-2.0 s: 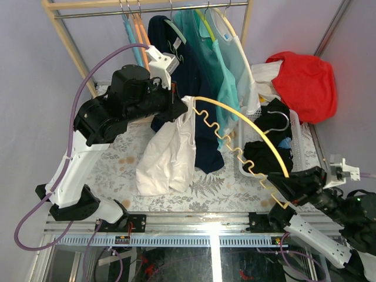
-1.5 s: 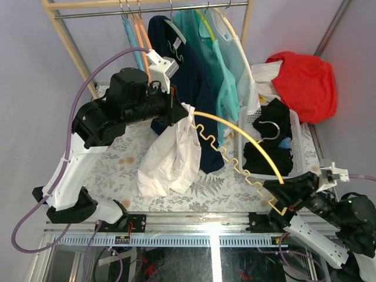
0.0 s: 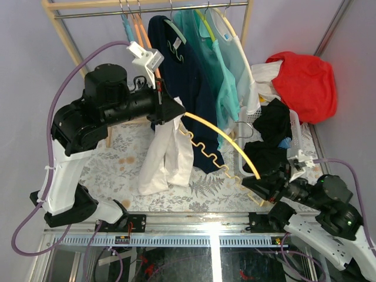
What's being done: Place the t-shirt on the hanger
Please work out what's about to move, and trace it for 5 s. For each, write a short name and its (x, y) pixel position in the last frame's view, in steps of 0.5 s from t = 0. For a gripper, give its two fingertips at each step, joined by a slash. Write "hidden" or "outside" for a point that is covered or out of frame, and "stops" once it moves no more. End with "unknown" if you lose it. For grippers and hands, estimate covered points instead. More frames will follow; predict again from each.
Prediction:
white t-shirt: (168, 152) (181, 160) (192, 168) (193, 174) (192, 177) (180, 168) (159, 151) (163, 148) (174, 163) (174, 173) (173, 171)
yellow hanger with wavy bar: (229, 150) (235, 160) (239, 168) (237, 167) (232, 173) (221, 164) (208, 145) (229, 146) (236, 166) (220, 175) (214, 169)
robot's left gripper: (185, 106)/(185, 106) (208, 103)/(208, 103) (169, 126)/(169, 126) (188, 132)/(188, 132) (190, 137)/(190, 137) (167, 145)/(167, 145) (158, 114)/(158, 114) (192, 85)/(192, 85) (191, 141)/(191, 141) (172, 154)/(172, 154) (167, 152)/(167, 152)
robot's right gripper: (241, 180)/(242, 178) (286, 193)/(286, 190) (261, 195)/(261, 193) (257, 193)/(258, 191) (260, 200)/(261, 197) (240, 197)/(241, 195) (224, 180)/(224, 178) (248, 168)/(248, 166) (247, 193)/(248, 191) (237, 196)/(237, 194) (230, 191)/(231, 190)

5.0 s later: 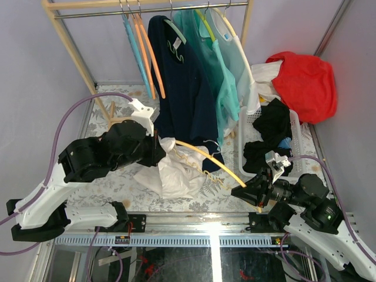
white t-shirt: (173, 171) (173, 170) (175, 163) (176, 154) (181, 151) (184, 156) (185, 160) (184, 161) (184, 160) stops
yellow hanger with wavy bar: (214, 168) (212, 167) (225, 158) (240, 149) (250, 144) (249, 149) (244, 163) (234, 178) (231, 177) (235, 171) (239, 164)
robot's left gripper: (167, 152)/(167, 152) (166, 152)/(166, 152) (166, 137)/(166, 137) (184, 120)/(184, 120) (207, 119)/(207, 119) (188, 130)/(188, 130) (169, 136)/(169, 136) (164, 134)/(164, 134) (165, 131)/(165, 131) (166, 131)/(166, 131) (169, 130)/(169, 130)
robot's right gripper: (230, 191)/(230, 189) (231, 192)/(231, 190) (233, 191)/(233, 189) (242, 181)/(243, 179) (275, 174)/(276, 172) (292, 180)/(293, 177) (263, 194)/(263, 191) (263, 212)/(262, 210) (250, 195)/(250, 194) (257, 189)/(258, 187) (254, 189)/(255, 187)

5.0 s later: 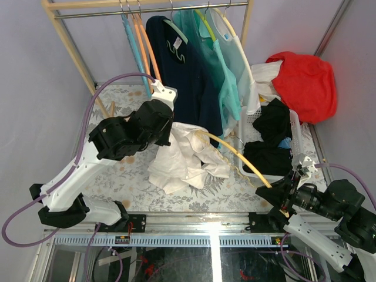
white t-shirt: (186, 157) (185, 156) (185, 156) (185, 156) (185, 152) (186, 146) (187, 151) (187, 155) (187, 163) (184, 175) (183, 177)
yellow hanger with wavy bar: (240, 164) (238, 161) (236, 159) (232, 158) (234, 150) (247, 148) (247, 154) (248, 159) (244, 166) (230, 177) (225, 177)
robot's left gripper: (169, 130)/(169, 130) (173, 125)/(173, 125) (176, 122)/(176, 122) (179, 119)/(179, 119) (181, 111)/(181, 111) (197, 100)/(197, 100) (192, 92)/(192, 92) (185, 97)/(185, 97) (189, 121)/(189, 121) (165, 143)/(165, 143) (166, 146)/(166, 146)
robot's right gripper: (254, 189)/(255, 187) (244, 190)/(245, 188) (252, 180)/(253, 178) (247, 186)/(247, 184) (248, 183)/(248, 181) (263, 182)/(263, 179) (301, 196)/(300, 193) (285, 198)/(285, 194) (261, 199)/(261, 196) (251, 205)/(251, 203) (247, 206)/(247, 204)

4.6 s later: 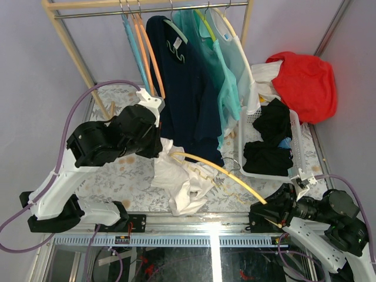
white t-shirt: (183, 177) (183, 177) (183, 176) (184, 173) (184, 169) (181, 171) (175, 170) (169, 167) (166, 166) (164, 164) (165, 161)
yellow hanger with wavy bar: (226, 180) (225, 176) (224, 173) (225, 172) (233, 176) (214, 165) (187, 153) (181, 138) (192, 135) (200, 133) (202, 135)
robot's left gripper: (163, 146)/(163, 146) (168, 143)/(168, 143) (171, 142)/(171, 142) (181, 132)/(181, 132) (184, 129)/(184, 129) (174, 130)/(174, 130) (162, 129)/(162, 129) (161, 127)/(161, 127) (164, 132)/(164, 132) (157, 143)/(157, 143) (151, 142)/(156, 143)
robot's right gripper: (249, 207)/(249, 205) (247, 203)/(247, 201) (246, 197)/(246, 195) (247, 198)/(247, 196) (256, 207)/(256, 204) (231, 193)/(231, 191) (201, 175)/(202, 172) (210, 142)/(210, 141) (218, 150)/(218, 148) (222, 155)/(222, 154) (226, 161)/(226, 159)

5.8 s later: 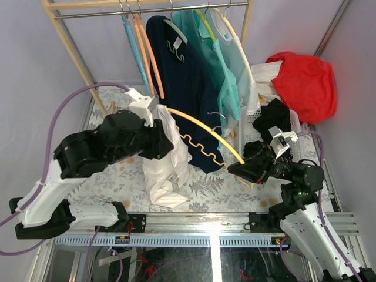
white t-shirt: (166, 156) (166, 156) (166, 156) (167, 155) (168, 154) (170, 152) (174, 152) (181, 153) (186, 159) (191, 166) (192, 165)
yellow hanger with wavy bar: (206, 138) (205, 136) (205, 136) (205, 134) (207, 134) (210, 131) (210, 128) (210, 128) (219, 130) (230, 139) (232, 144)
robot's left gripper: (167, 142)/(174, 144) (187, 146)/(196, 149) (175, 150)/(185, 153) (164, 147)/(183, 152) (162, 135)/(178, 138) (181, 127)/(181, 127) (201, 129)/(201, 129) (225, 139)/(225, 139) (242, 141)/(242, 141) (217, 135)/(217, 135) (211, 125)/(211, 125)
robot's right gripper: (229, 168)/(228, 166) (228, 167)/(228, 165) (229, 167)/(228, 165) (229, 165)/(228, 163) (230, 165)/(230, 164) (234, 165)/(233, 163) (233, 159)/(233, 158) (230, 157)/(230, 155) (242, 155)/(243, 153) (255, 164)/(256, 162) (248, 172)/(248, 171)

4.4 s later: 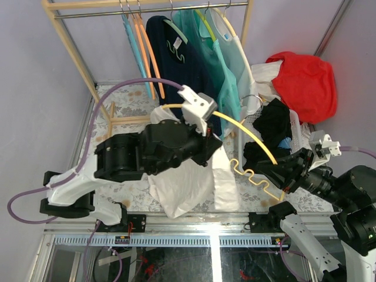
white t-shirt: (191, 166) (192, 165) (192, 165) (197, 160) (205, 154) (213, 154) (213, 153) (213, 152) (210, 151) (199, 146) (181, 135)
yellow hanger with wavy bar: (230, 138) (232, 143) (233, 148) (251, 139) (275, 128) (275, 134) (279, 135) (282, 135) (283, 136) (283, 134) (297, 128)
robot's left gripper: (222, 138)/(222, 138) (208, 125)/(209, 125) (215, 116)/(216, 116) (229, 118)/(229, 118) (197, 113)/(197, 113) (162, 125)/(163, 126) (185, 156)/(196, 162) (197, 149)/(209, 156) (208, 148)/(208, 148) (179, 119)/(179, 119) (180, 74)/(180, 74)
robot's right gripper: (256, 162)/(257, 160) (248, 172)/(249, 170) (250, 171)/(251, 170) (264, 163)/(266, 162) (295, 153)/(298, 152) (286, 158)/(288, 158) (286, 159)/(288, 158) (294, 161)/(296, 160) (298, 164)/(300, 163) (300, 161)/(302, 161) (304, 156)/(307, 156)

